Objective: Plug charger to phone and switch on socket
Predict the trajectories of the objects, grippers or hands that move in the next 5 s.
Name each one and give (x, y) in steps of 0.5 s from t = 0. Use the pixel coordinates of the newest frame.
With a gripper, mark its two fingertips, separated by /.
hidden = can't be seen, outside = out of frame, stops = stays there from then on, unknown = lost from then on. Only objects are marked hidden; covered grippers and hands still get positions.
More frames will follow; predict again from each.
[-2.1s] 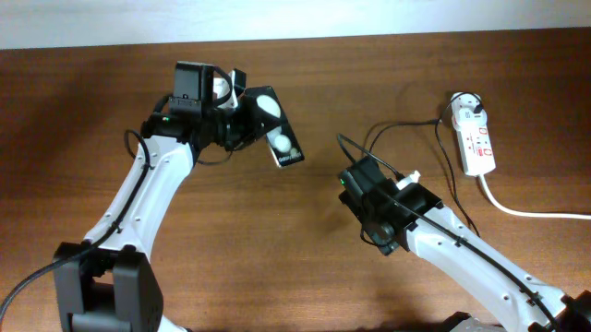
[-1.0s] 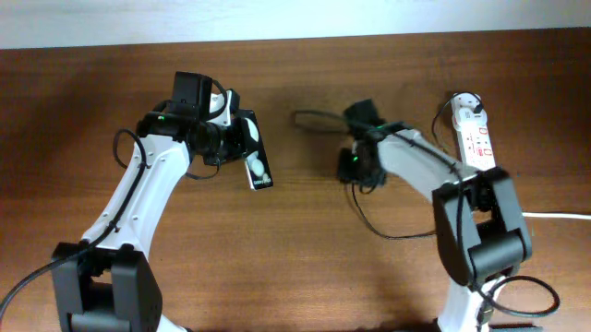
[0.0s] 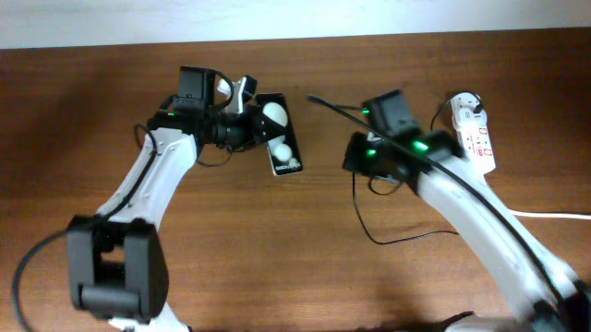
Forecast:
black smartphone: (279, 134) (287, 116) (291, 111) (293, 113) (294, 114) (294, 116) (292, 115) (357, 98) (348, 118) (326, 143) (314, 155)
black charger cable: (436, 231) (434, 240) (434, 243) (434, 243) (434, 243) (434, 243) (434, 243) (447, 208) (442, 219) (435, 238) (431, 248)
robot's left gripper: (283, 130)/(283, 129) (299, 109)/(299, 109) (294, 110)/(294, 109) (297, 111)/(297, 110) (299, 112)/(299, 112) (299, 114)/(299, 114) (297, 112)/(297, 112) (337, 94)/(337, 94) (339, 122)/(339, 122) (322, 151)/(322, 151) (314, 154)/(327, 150)
robot's right gripper: (354, 160)/(354, 160) (298, 202)/(299, 202) (300, 190)/(301, 190) (297, 188)/(297, 188) (298, 187)/(299, 187) (292, 181)/(303, 180) (297, 169)/(297, 169) (355, 227)/(395, 216) (386, 243)/(427, 233) (389, 248)/(432, 239) (389, 248)/(432, 239)

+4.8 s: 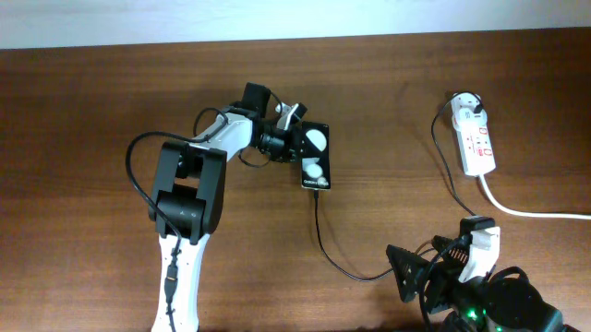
robot's left gripper: (318, 155)/(320, 154) (296, 147)/(325, 143) (226, 101)/(267, 99) (65, 120)/(152, 136) outside outside (113, 211)/(164, 196) (135, 218)/(183, 206) stops
robot's right gripper: (389, 248)/(432, 239) (389, 248)/(432, 239) (389, 248)/(432, 239) (389, 248)/(432, 239) (391, 246)/(435, 239) (393, 247)/(438, 240) (400, 244)/(447, 239) (417, 246)/(434, 245) (420, 176)/(420, 176) (489, 129)/(489, 130) (483, 127)/(483, 127)

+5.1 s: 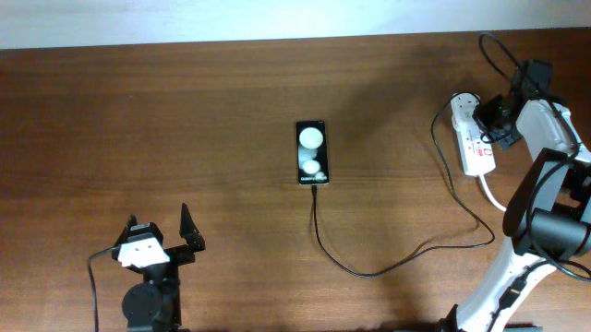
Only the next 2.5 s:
robot's right gripper: (483, 127)/(483, 127) (479, 129)/(479, 129) (512, 148)/(512, 148) (493, 223)/(552, 252) (435, 194)/(476, 203) (432, 195)/(478, 201)

